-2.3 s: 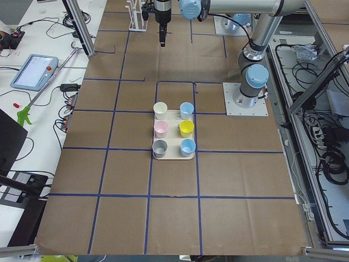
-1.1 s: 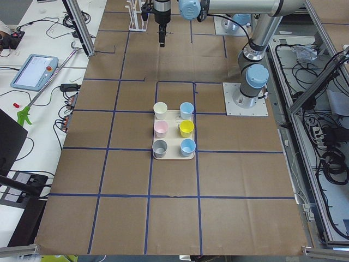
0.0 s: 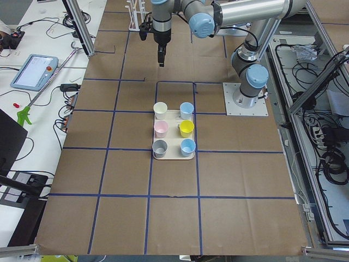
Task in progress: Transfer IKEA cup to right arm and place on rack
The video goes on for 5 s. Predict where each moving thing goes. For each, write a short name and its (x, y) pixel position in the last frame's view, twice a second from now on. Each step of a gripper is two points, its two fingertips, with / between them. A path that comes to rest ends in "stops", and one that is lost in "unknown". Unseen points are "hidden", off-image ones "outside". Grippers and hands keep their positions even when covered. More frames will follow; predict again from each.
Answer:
cream white cup: (160, 110) (160, 110) (160, 110) (160, 110) (160, 110) (160, 111) (160, 112) (155, 102) (148, 89) (141, 76) (133, 51)
robot's left gripper: (163, 74)/(165, 62) (160, 88)/(162, 75) (157, 100)/(159, 87) (159, 106)/(161, 95) (162, 110)/(163, 98) (163, 111)/(164, 100) (162, 108)/(162, 105) (157, 103)/(157, 103) (153, 86)/(153, 86) (141, 67)/(141, 67) (131, 41)/(132, 40)

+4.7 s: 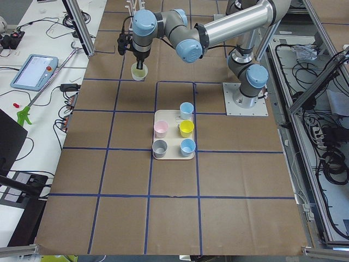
cream white cup: (139, 72) (129, 41) (129, 26) (136, 23) (146, 21) (154, 19) stops
robot's left gripper: (137, 58)/(137, 58) (130, 33)/(131, 32) (135, 21)/(136, 21) (150, 21)/(150, 20) (160, 18)/(160, 18) stops
robot's right gripper: outside outside/(157, 1) outside/(162, 5) outside/(165, 6) outside/(165, 7) (160, 0)/(166, 14) (160, 4)/(167, 17) (155, 8)/(163, 21) (151, 9)/(159, 22) (149, 11)/(156, 24) (148, 13)/(156, 26)

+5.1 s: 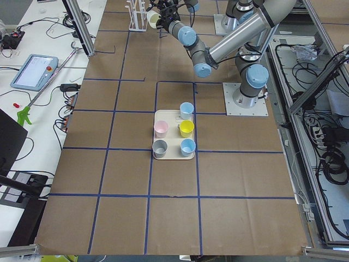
cream white cup: (154, 19) (154, 19) (154, 19) (153, 18) (151, 16) (145, 11) (139, 5) (133, 0) (129, 0) stops
robot's left gripper: (161, 18)/(161, 17) (161, 17)/(161, 17) (160, 17)/(161, 17) (156, 19)/(162, 15) (152, 19)/(165, 11) (147, 25)/(160, 16) (138, 42)/(147, 31) (140, 62)/(142, 50) (153, 53)/(153, 41) (161, 50)/(160, 39) (174, 67)/(173, 55)
robot's right gripper: (148, 13)/(156, 26) (148, 14)/(155, 25) (149, 15)/(154, 24) (149, 15)/(154, 24) (147, 13)/(152, 22) (140, 5)/(145, 14) outside/(137, 4) outside outside outside outside

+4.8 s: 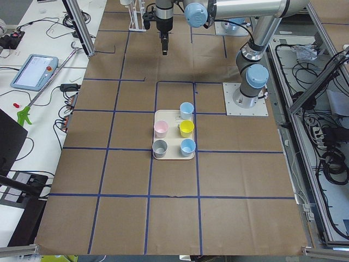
cream white cup: (126, 1) (127, 3) (128, 6) (128, 10) stops
light blue cup: (187, 110) (187, 110) (187, 110) (187, 110) (187, 110) (187, 110) (186, 111) (185, 112) (179, 109) (161, 92) (144, 72)
robot's left gripper: (167, 59)/(167, 48) (185, 78)/(184, 66) (194, 94)/(194, 82) (192, 101)/(192, 88) (190, 108)/(189, 96) (190, 111)/(188, 99) (189, 110)/(188, 100) (187, 107)/(187, 106) (179, 104)/(179, 103) (165, 85)/(165, 85) (144, 69)/(144, 68)
robot's right gripper: outside (123, 2)/outside (125, 4)/outside (125, 1)/outside outside outside outside outside outside outside/(143, 2) outside/(148, 4)

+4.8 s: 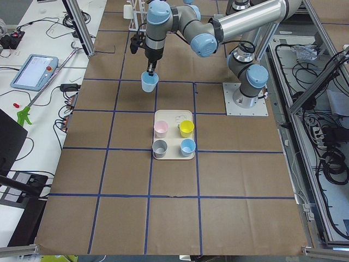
light blue cup: (149, 82) (137, 57) (125, 33) (135, 27) (144, 23) (151, 21) stops
robot's left gripper: (152, 76)/(152, 76) (136, 55)/(136, 55) (130, 28)/(130, 28) (140, 21)/(140, 21) (153, 21)/(153, 21) (158, 20)/(159, 20) stops
robot's right gripper: outside/(147, 3) outside/(148, 4) outside/(149, 6) outside/(151, 9) outside/(151, 11) (147, 1)/(154, 15) (149, 7)/(156, 20) (149, 10)/(157, 22) (148, 11)/(156, 24) (146, 13)/(155, 25) (147, 14)/(155, 26)

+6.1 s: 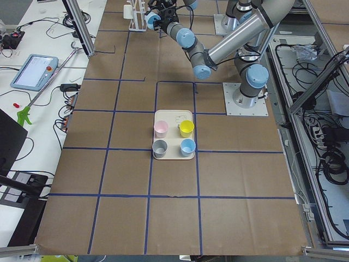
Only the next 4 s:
light blue cup: (153, 20) (148, 16) (142, 9) (139, 5) hidden hidden hidden hidden hidden
robot's left gripper: (156, 19)/(161, 18) (152, 22)/(166, 16) (147, 29)/(160, 21) (138, 42)/(148, 30) (134, 58)/(138, 45) (149, 52)/(149, 40) (162, 48)/(160, 37) stops
robot's right gripper: (147, 17)/(154, 25) (147, 16)/(153, 25) (139, 7)/(145, 16) outside/(136, 2) outside outside outside outside outside

